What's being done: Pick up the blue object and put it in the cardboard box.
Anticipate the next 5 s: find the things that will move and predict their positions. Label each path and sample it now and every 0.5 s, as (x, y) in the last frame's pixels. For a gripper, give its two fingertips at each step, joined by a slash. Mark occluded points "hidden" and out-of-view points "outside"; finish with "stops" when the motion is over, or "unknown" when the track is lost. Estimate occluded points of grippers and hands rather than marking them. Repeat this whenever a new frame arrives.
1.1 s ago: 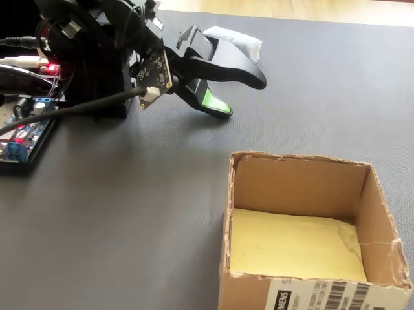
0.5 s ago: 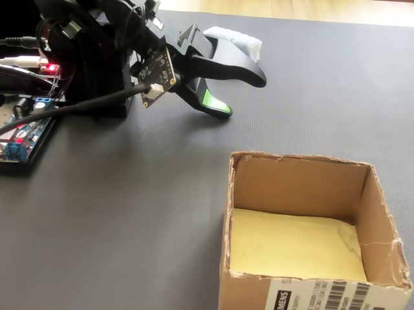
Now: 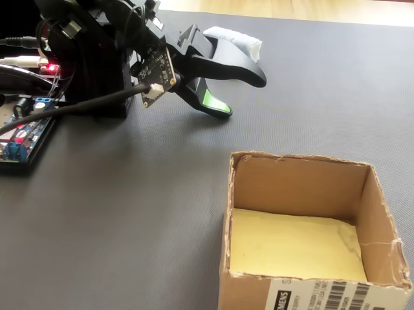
light blue yarn spool: (232, 46) (232, 46) (232, 46) (232, 46) (232, 46) (232, 46) (232, 46) (233, 46) (233, 45) (238, 44) (259, 40)
black robot gripper: (230, 114)/(263, 84) (228, 103)/(258, 69) (225, 93)/(253, 54) (219, 83)/(245, 43) (205, 78)/(231, 40) (202, 71)/(229, 37) (208, 62)/(236, 31) (211, 58)/(241, 29) (214, 61)/(239, 34) (225, 59)/(245, 36) (249, 56)/(270, 30)

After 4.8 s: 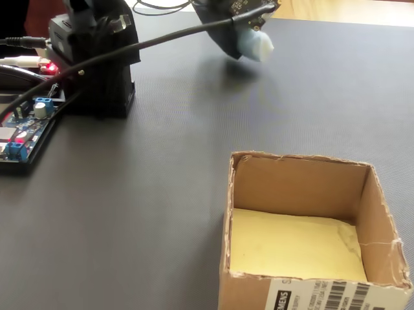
light blue yarn spool: (250, 42) (273, 37) (282, 58) (292, 87) (303, 145) (315, 203) (325, 249) stops
black robot gripper: (237, 57)/(256, 33) (266, 54)/(290, 25) (275, 76)/(305, 47) (283, 98)/(318, 67) (291, 117)/(324, 81) (298, 135)/(331, 94) (307, 130)/(340, 82) (297, 79)/(328, 30) (252, 96)/(283, 59) (236, 107)/(268, 75) (232, 110)/(264, 79)

